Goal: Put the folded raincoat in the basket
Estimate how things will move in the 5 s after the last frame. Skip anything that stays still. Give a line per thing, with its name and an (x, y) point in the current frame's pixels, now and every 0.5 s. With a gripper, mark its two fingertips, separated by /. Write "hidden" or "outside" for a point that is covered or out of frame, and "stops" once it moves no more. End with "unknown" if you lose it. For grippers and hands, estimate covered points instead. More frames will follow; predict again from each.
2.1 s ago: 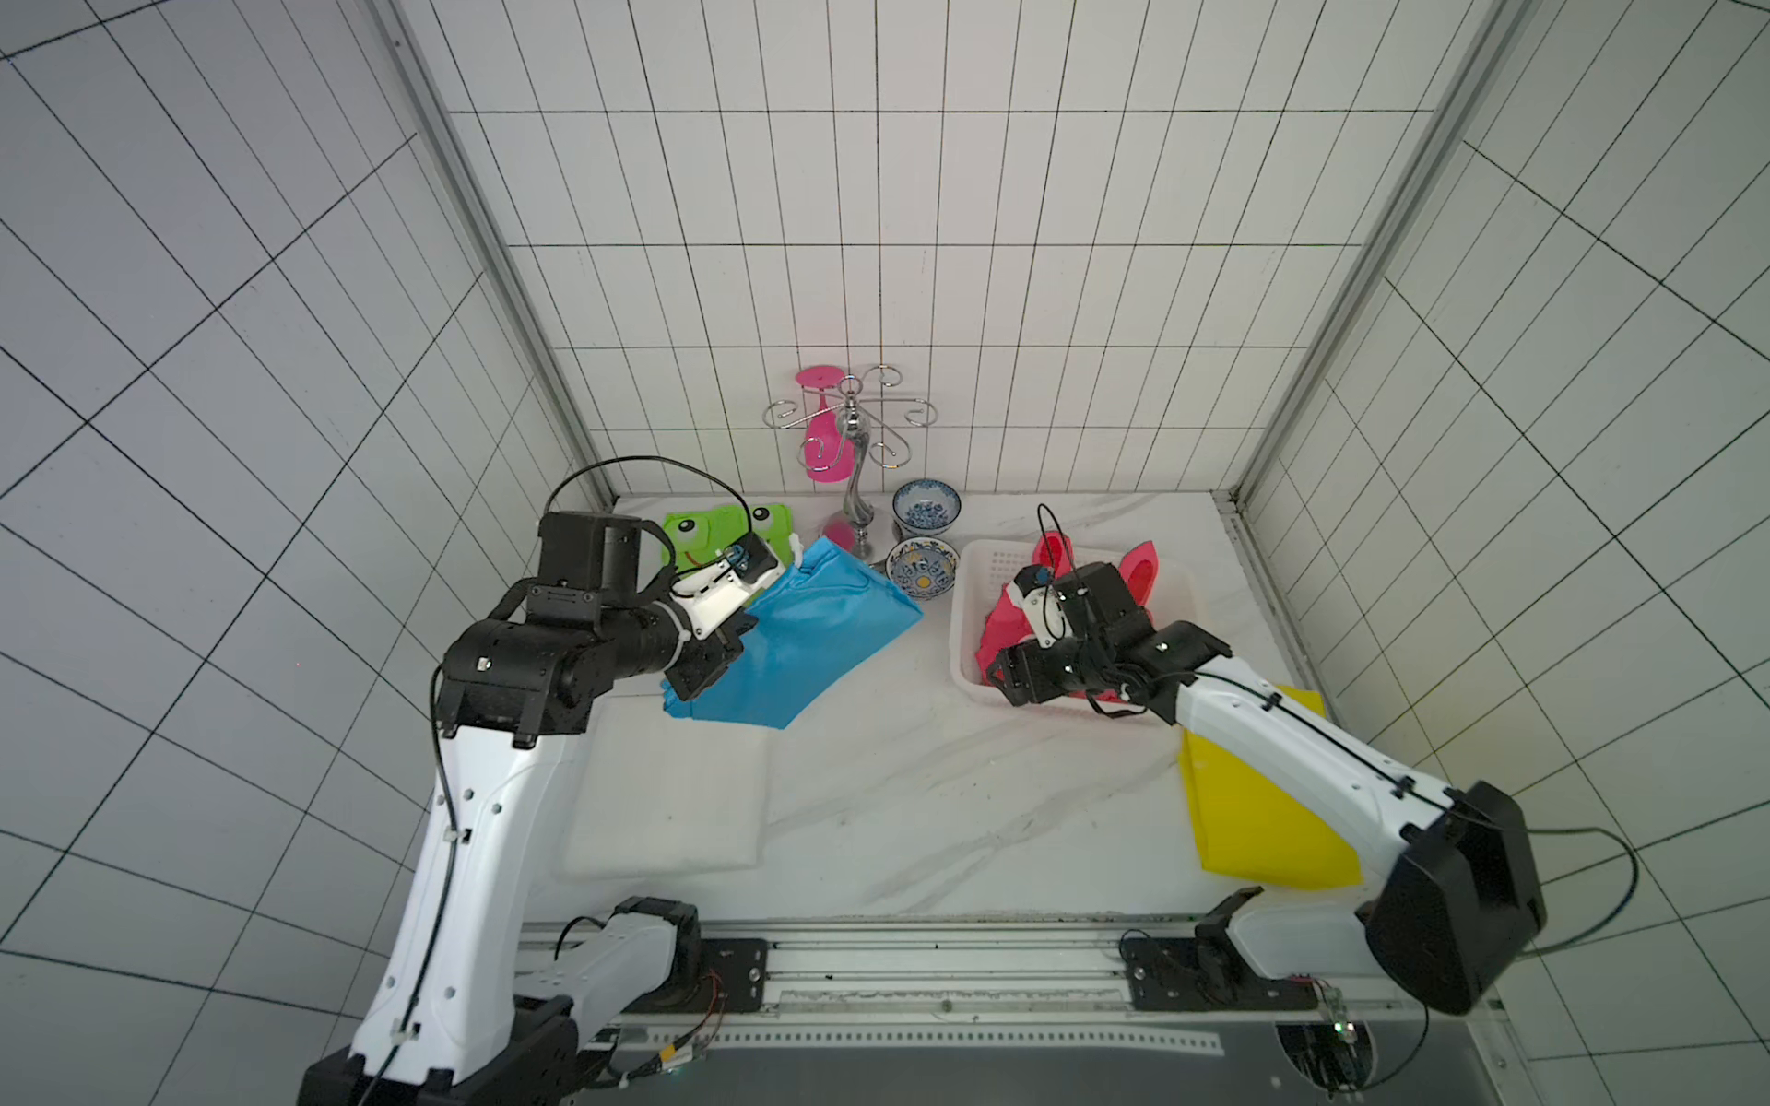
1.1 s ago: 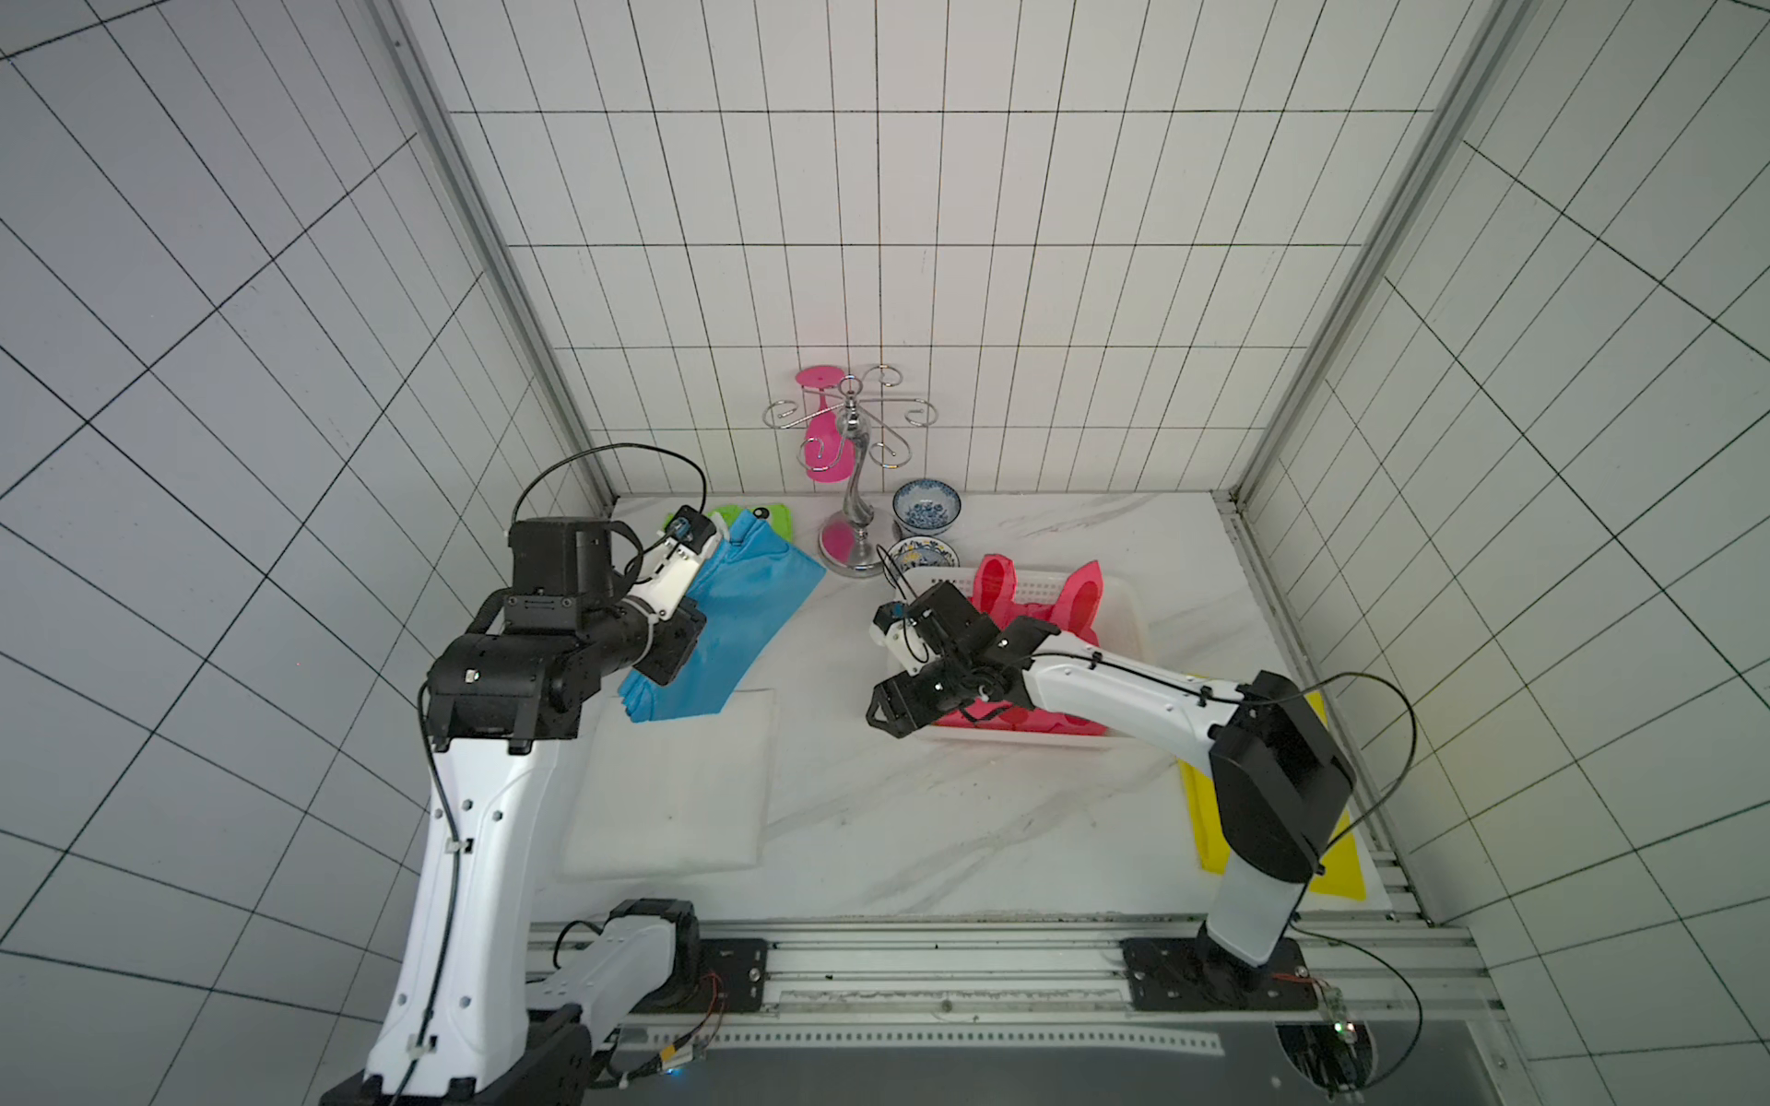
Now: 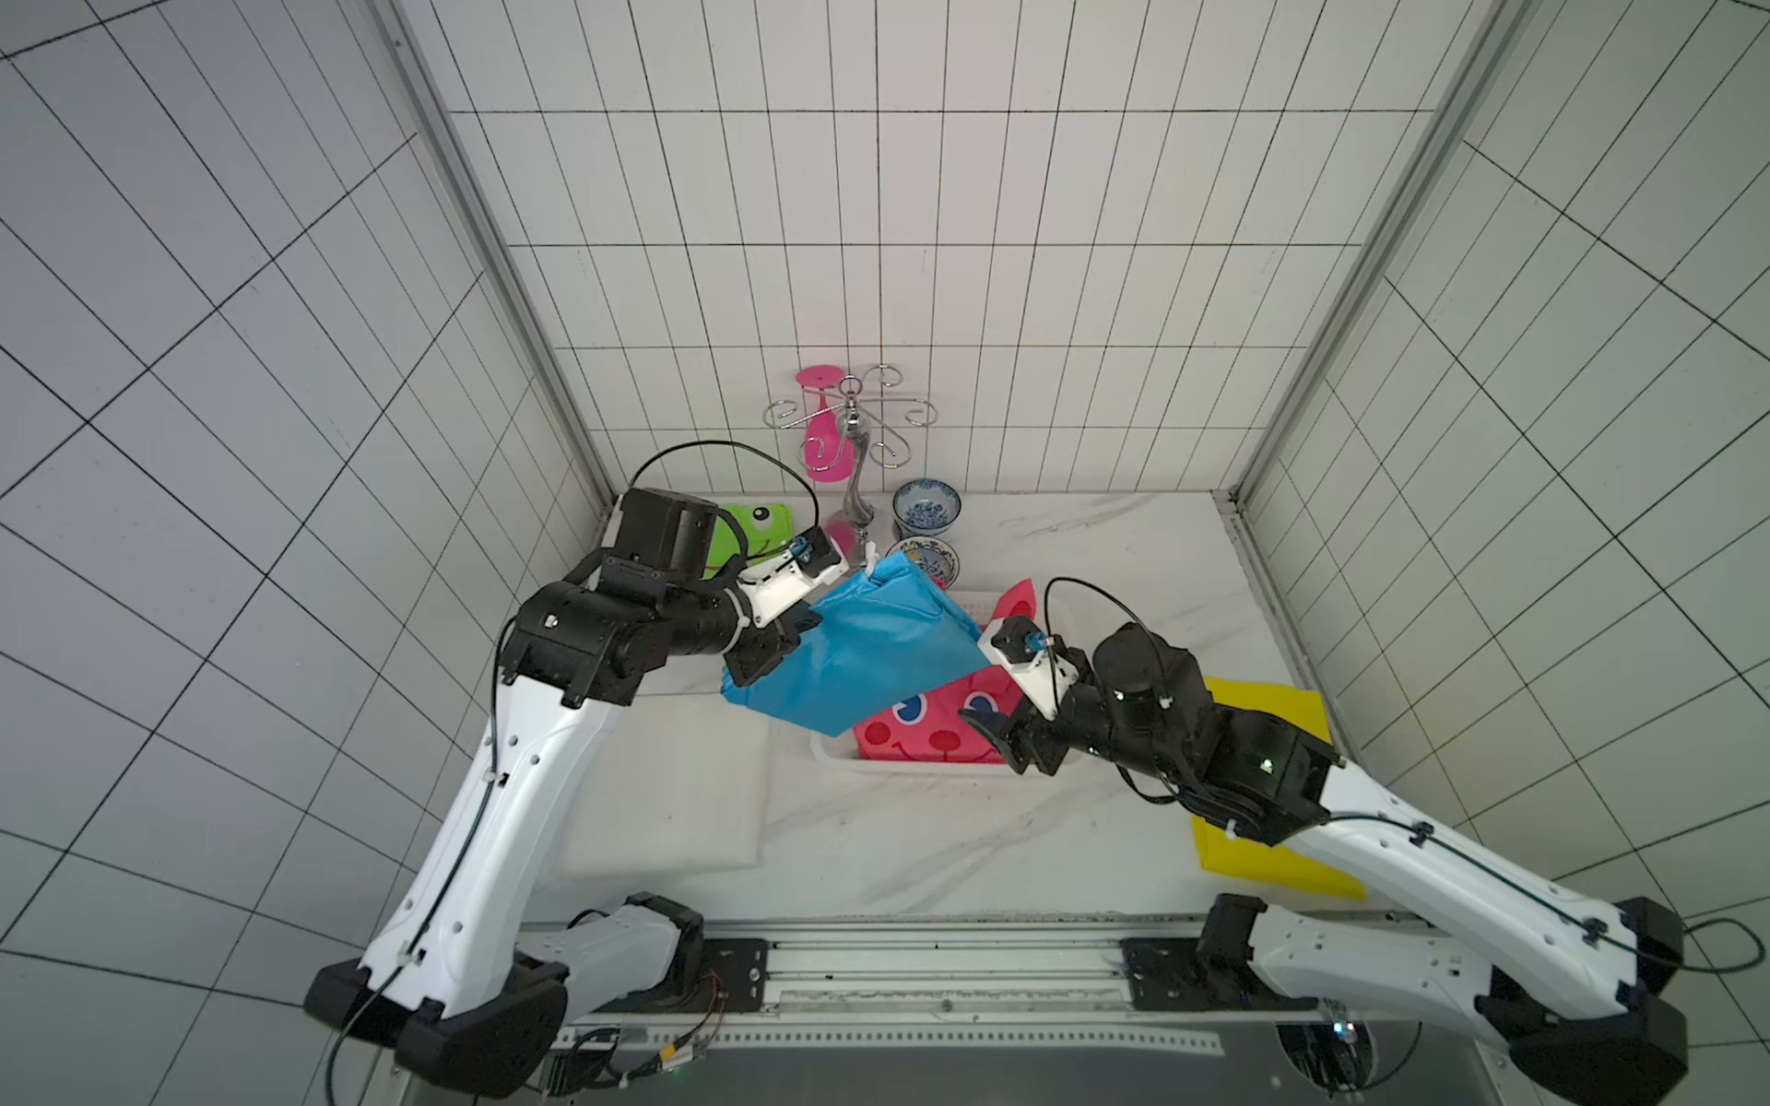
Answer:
blue folded raincoat: (860, 647) (903, 584) (923, 564) (926, 576) (924, 601) (926, 640) (938, 660) (950, 679) stops
robot's left gripper: (814, 616)/(815, 618) (853, 551)/(855, 553) (885, 534)/(886, 536) (907, 583)/(907, 585) (911, 647)/(911, 649) (917, 693)/(917, 695) (936, 744)/(936, 746) (941, 744)/(941, 746) (925, 732)/(926, 734) stops
robot's right gripper: (961, 710)/(998, 656) (967, 680)/(993, 665) (934, 601)/(937, 604) (932, 564)/(932, 567) (980, 554)/(981, 575) (988, 582)/(997, 614) (1007, 624)/(1026, 650) (1017, 659)/(1044, 681) (1010, 638)/(1041, 649) (968, 664)/(992, 649) (966, 663)/(988, 645)

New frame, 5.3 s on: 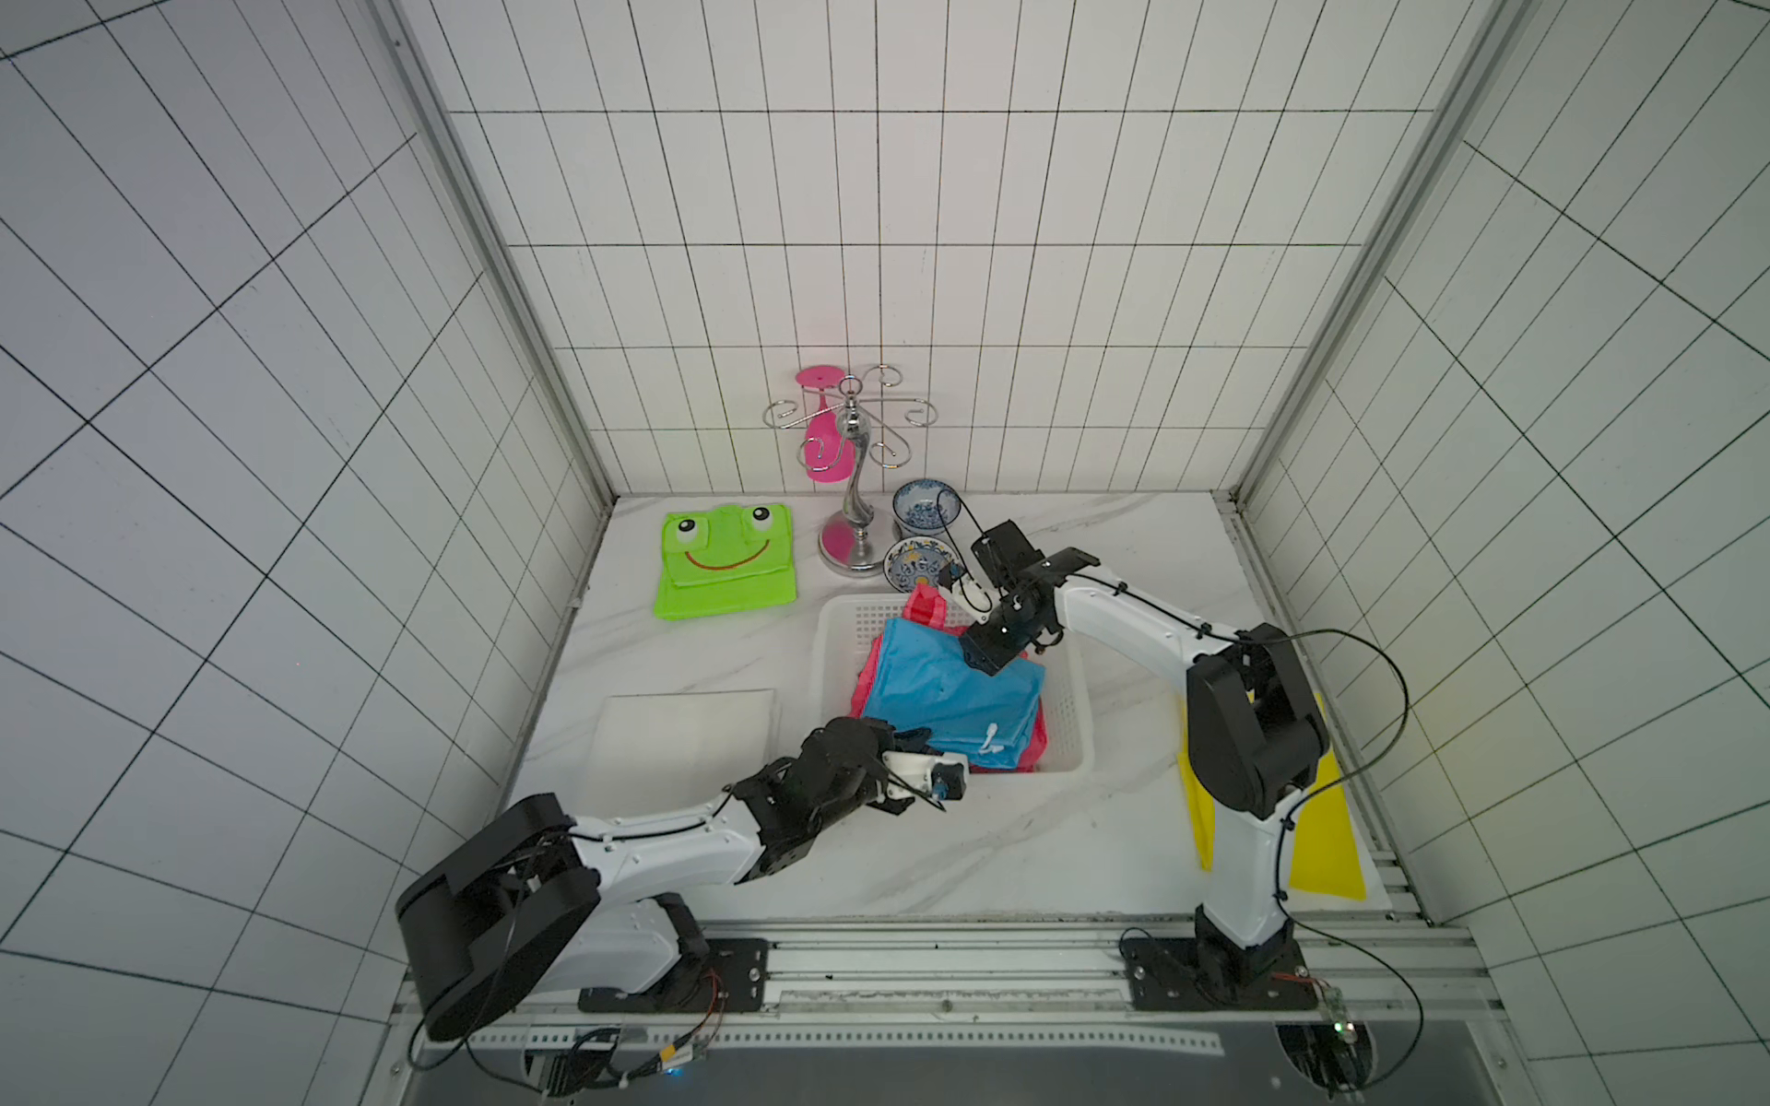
blue folded raincoat: (951, 694) (949, 697) (946, 700) (943, 697) (938, 705) (934, 713) (930, 720) (927, 722) (926, 722) (926, 722) (938, 706)
robot's left gripper: (926, 735)/(927, 736) (927, 734)/(927, 736) (924, 742)/(924, 744) (923, 749)/(923, 751) (944, 752)/(944, 761) (939, 732)/(941, 782) (862, 678)/(880, 721) (758, 646)/(792, 664) (675, 693)/(715, 701) (623, 736)/(670, 742) (574, 778)/(633, 779)
robot's right gripper: (972, 660)/(995, 640) (979, 657)/(996, 640) (977, 657)/(978, 656) (965, 632)/(965, 631) (941, 633)/(942, 633) (948, 624)/(958, 607) (974, 674)/(987, 667) (984, 736)/(993, 734) (974, 778)/(981, 774) (954, 728)/(975, 715) (898, 814)/(913, 775)

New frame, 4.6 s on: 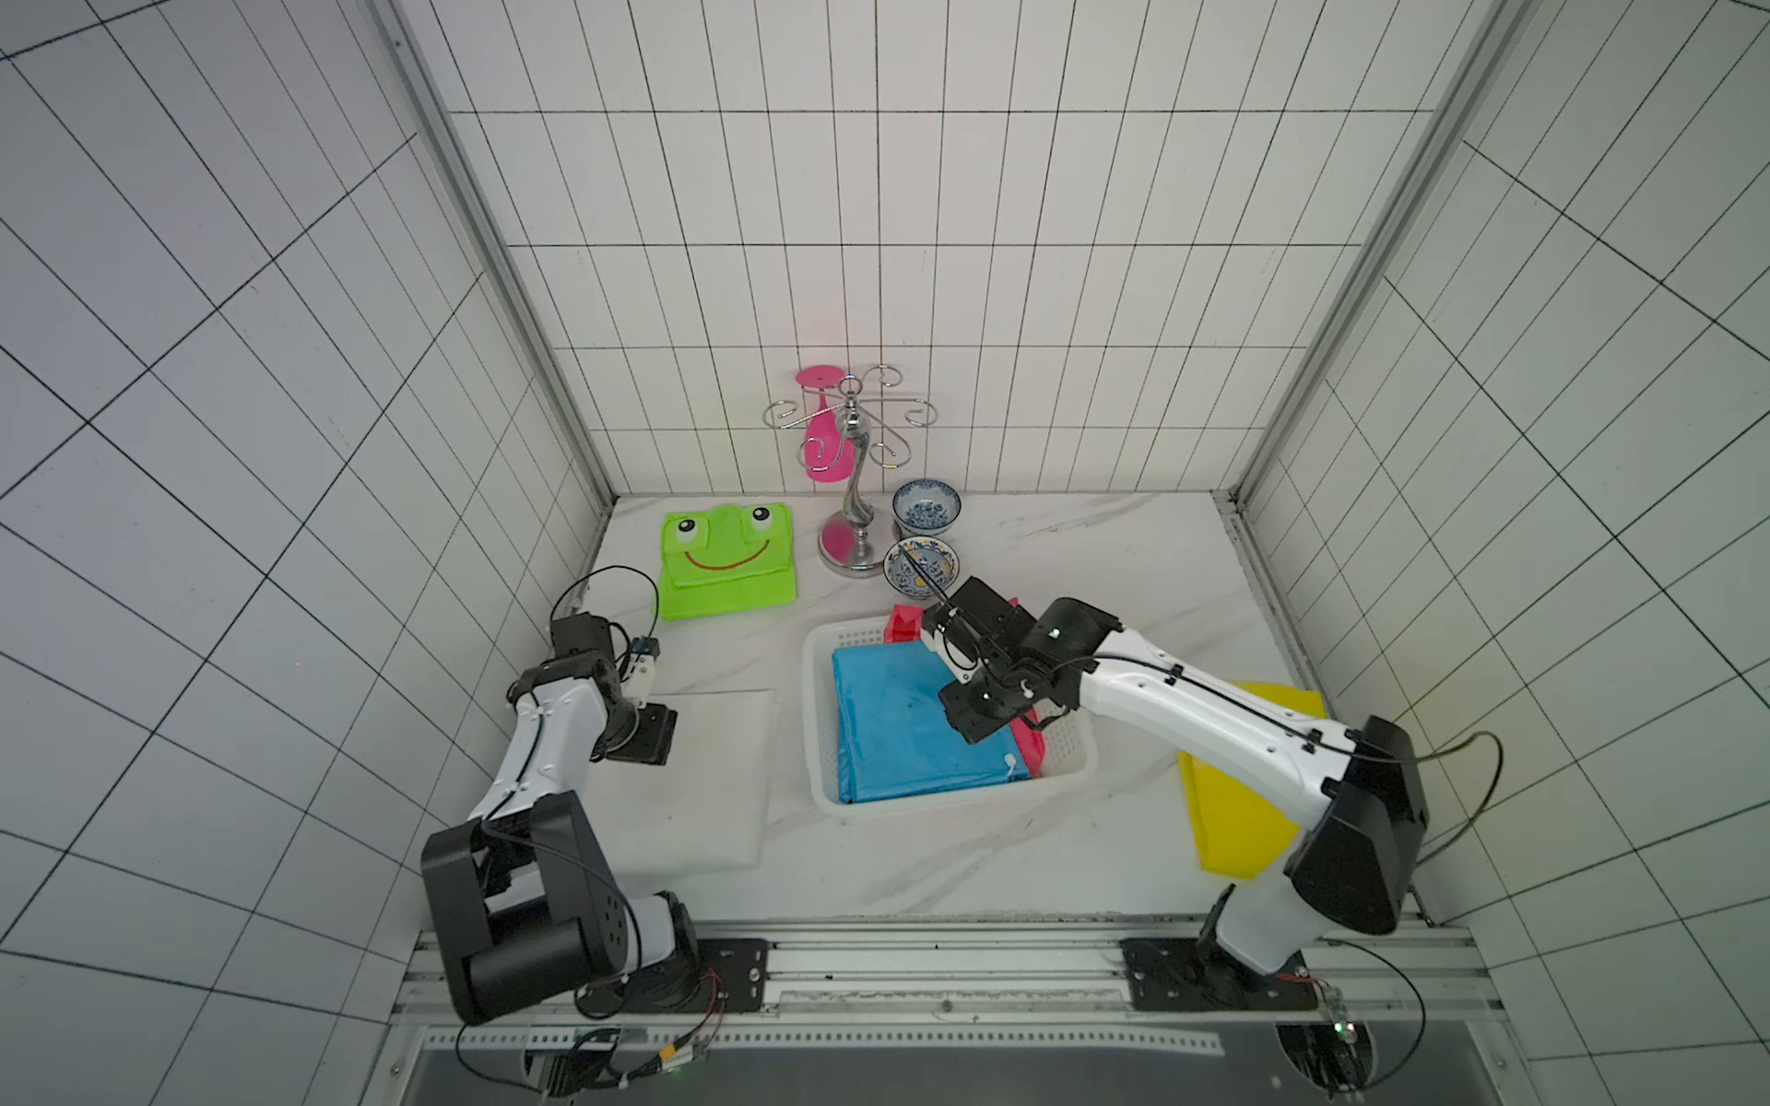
blue folded raincoat: (926, 722) (940, 704) (953, 687) (961, 677) stops
white plastic basket: (946, 708) (958, 692) (969, 677) (978, 671) stops
pink rabbit-face folded raincoat: (946, 708) (959, 693) (972, 679) (981, 673) stops
white folded raincoat: (672, 782) (672, 782) (672, 782) (672, 782) (672, 782) (678, 784) (695, 789) (700, 791) (703, 789) (726, 771) (771, 727)
robot's left gripper: (616, 744)/(665, 750) (574, 780)/(634, 781) (574, 781)/(638, 780) (569, 764)/(635, 753) (581, 748)/(643, 730) (608, 753)/(664, 734) (622, 764)/(676, 751) (600, 743)/(658, 725) (645, 744)/(670, 735) (673, 731)/(674, 731) (697, 697)/(698, 697)
robot's right gripper: (949, 725)/(970, 711) (901, 817)/(913, 778) (922, 776)/(932, 756) (887, 712)/(920, 689) (753, 728)/(797, 716) (754, 717)/(797, 716) (771, 713)/(807, 719) (780, 718)/(785, 719) (778, 713)/(779, 713) (772, 684)/(773, 683) (788, 640)/(789, 640)

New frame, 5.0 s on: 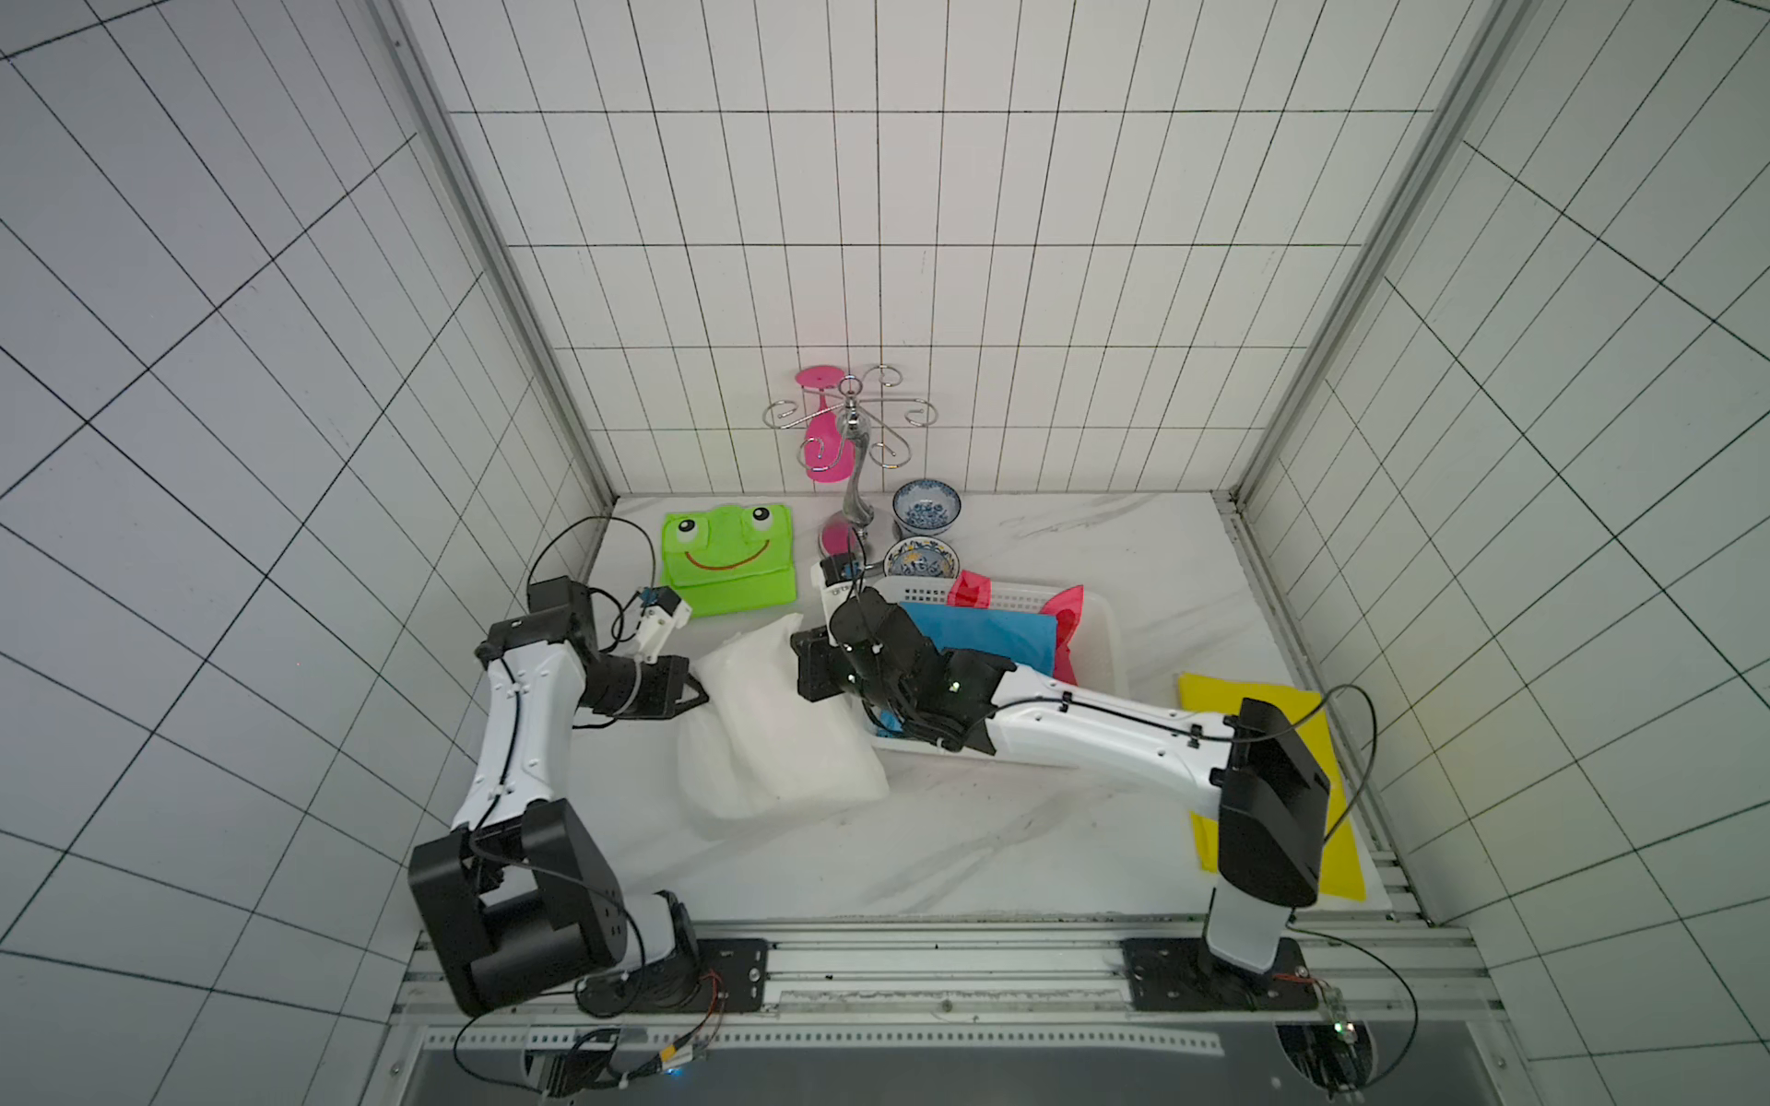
white folded raincoat: (774, 724) (866, 715) (940, 698) (972, 689) (980, 676) stops
robot's left gripper: (706, 697)/(707, 697) (801, 665)/(802, 666) (881, 638)/(882, 638) (915, 627)/(916, 628) (917, 617)/(921, 619) (898, 611)/(907, 616) (938, 637)/(950, 650) (936, 710)/(943, 728) (921, 710)/(928, 726) (941, 654)/(952, 673) (948, 591)/(965, 603)
robot's right gripper: (793, 639)/(795, 639) (933, 627)/(935, 627) (1027, 621)/(1028, 622) (1056, 623)/(1057, 623) (1058, 616)/(1059, 616) (1067, 620)/(1068, 620) (1067, 626)/(1089, 630) (1009, 695)/(1023, 698) (1020, 719)/(1033, 724) (1015, 653)/(1030, 658) (1000, 603)/(1012, 607)

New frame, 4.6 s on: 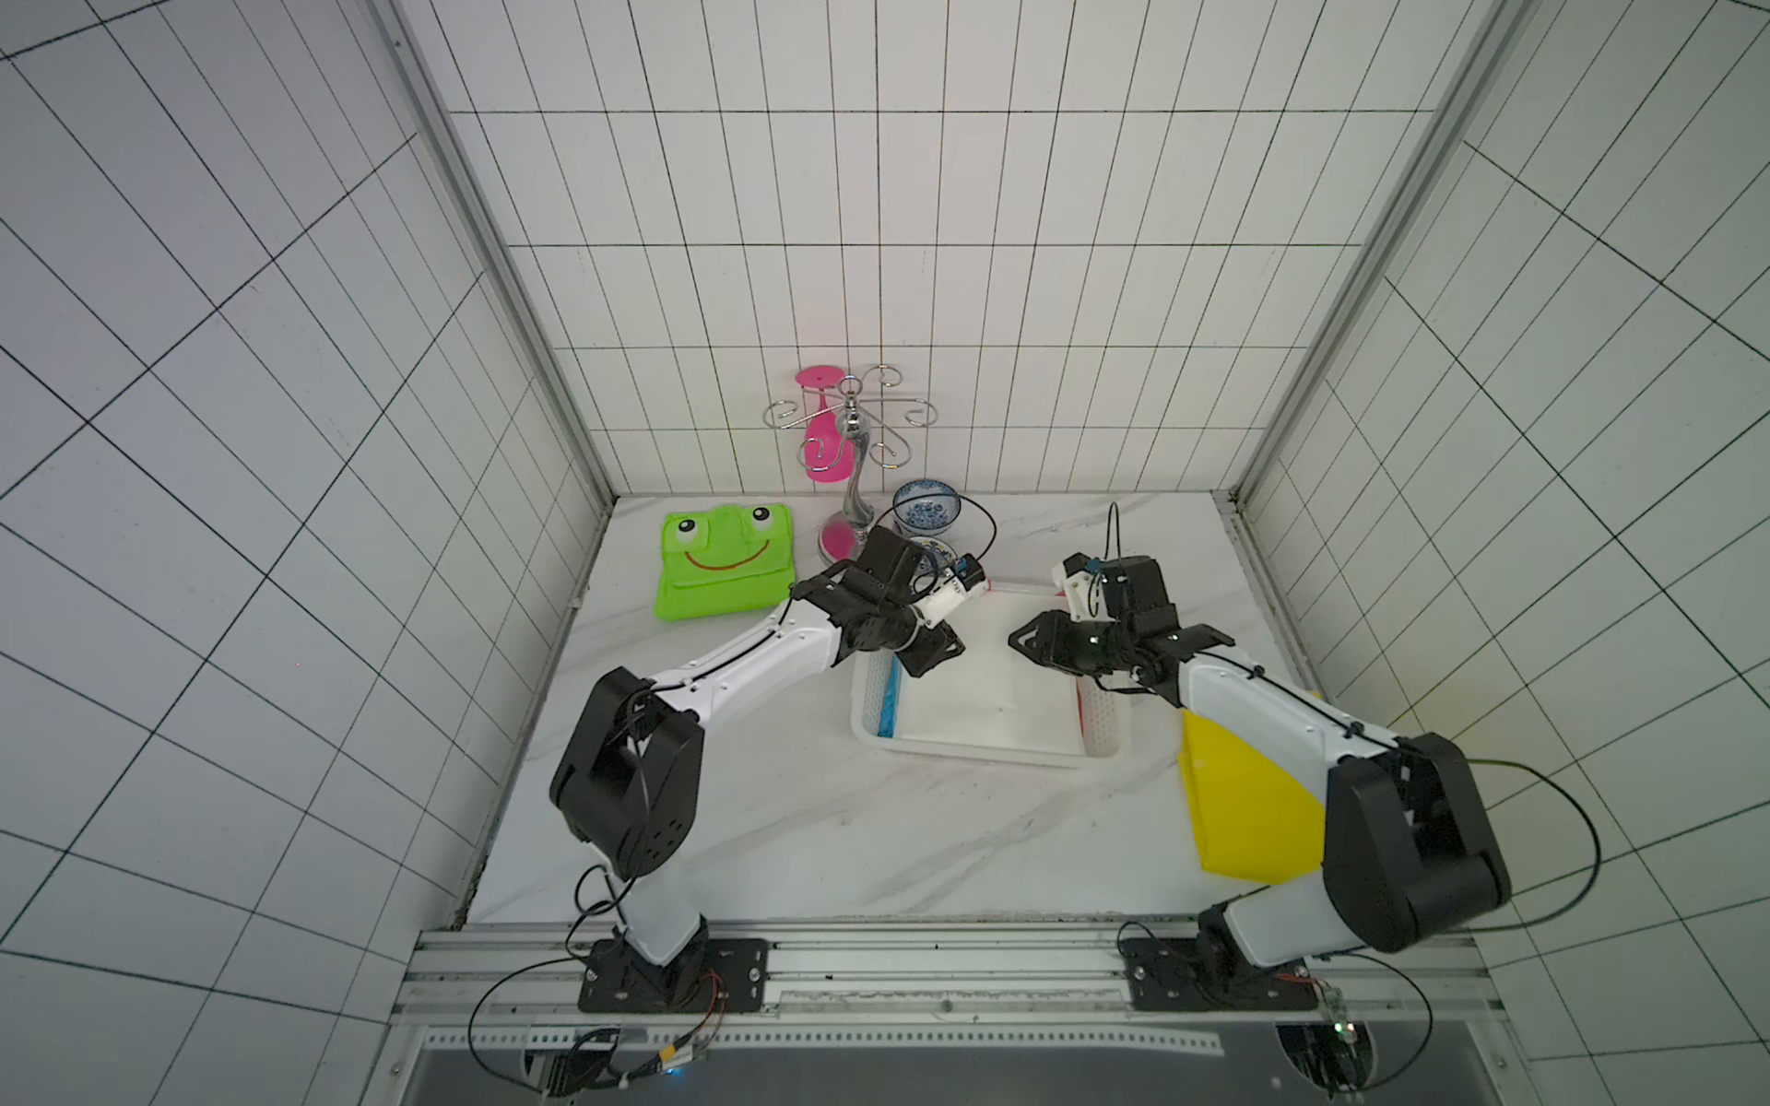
blue folded raincoat: (971, 677) (971, 677) (971, 677) (971, 677) (971, 677) (955, 682) (928, 674) (921, 653) stops
white plastic basket: (990, 669) (990, 669) (990, 669) (990, 669) (990, 669) (973, 674) (943, 667) (935, 647) stops
pink rabbit-face folded raincoat: (990, 672) (990, 672) (990, 672) (990, 672) (990, 672) (973, 676) (943, 670) (935, 650) stops
white folded raincoat: (987, 675) (987, 676) (987, 677) (987, 677) (987, 677) (971, 682) (940, 674) (932, 653) stops
robot's left gripper: (948, 633)/(960, 650) (946, 594)/(962, 605) (928, 626)/(943, 636) (914, 604)/(932, 617) (730, 620)/(790, 638) (658, 638)/(726, 645) stops
robot's right gripper: (1010, 639)/(1025, 644) (1002, 601)/(1014, 605) (1016, 625)/(1027, 629) (1059, 628)/(1084, 635) (1113, 684)/(1146, 690) (1085, 702)/(1102, 702) (1046, 689)/(1059, 691) (1034, 642)/(1062, 648) (1154, 676)/(1203, 698) (1181, 738)/(1225, 764) (1196, 747)/(1206, 753)

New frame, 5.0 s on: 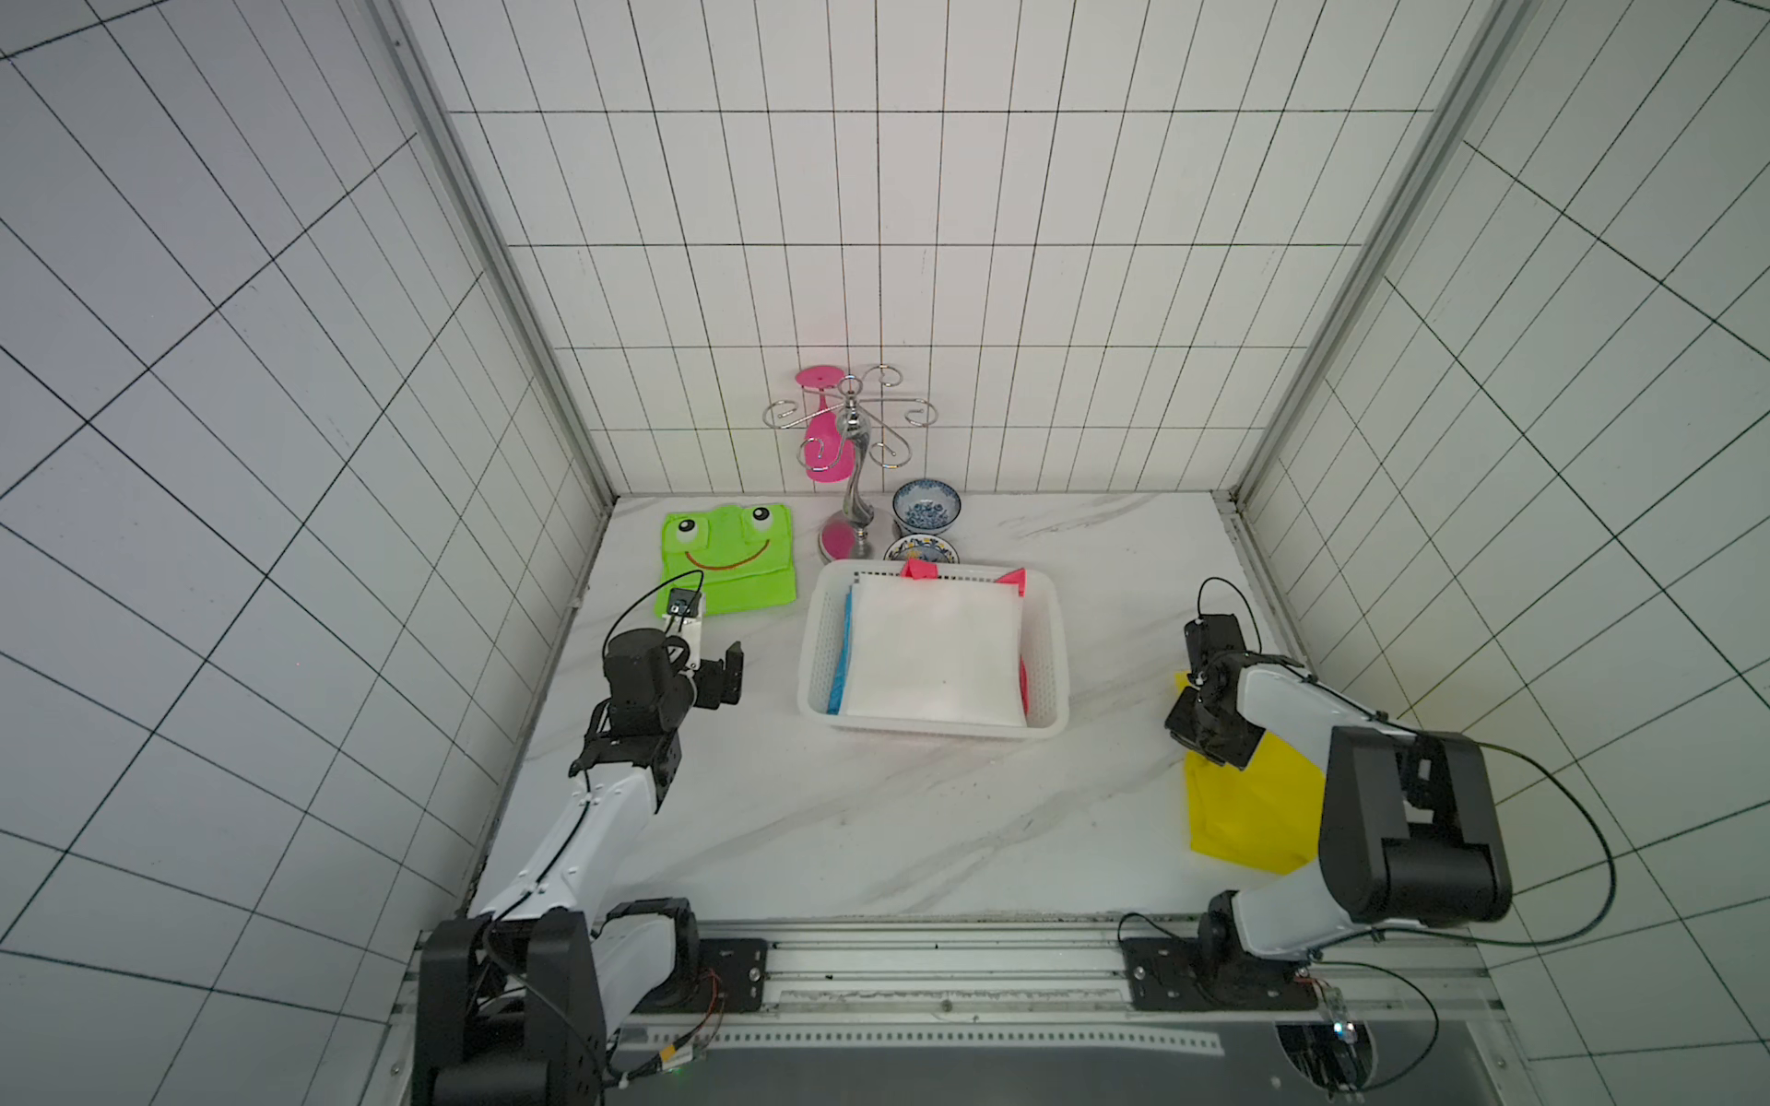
yellow folded raincoat: (1261, 777) (1220, 748) (1186, 718) (1180, 731) (1181, 735) (1181, 735) (1181, 735) (1181, 735) (1181, 735) (1182, 733) (1177, 709)
robot's left gripper: (666, 637)/(735, 646) (668, 638)/(736, 648) (689, 636)/(754, 654) (764, 612)/(810, 663) (869, 640)/(895, 712) (978, 687)/(983, 765) (907, 646)/(932, 715) (869, 662)/(897, 729) (870, 664)/(897, 732) stops
robot's right gripper: (1195, 746)/(1205, 752) (1143, 719)/(1149, 721) (1152, 697)/(1155, 698) (1118, 721)/(1152, 734) (1174, 705)/(1222, 751) (1190, 753)/(1225, 830) (1123, 745)/(1199, 768) (1105, 750)/(1168, 748) (1116, 757)/(1151, 751) (1137, 749)/(1141, 748) (1158, 714)/(1162, 714)

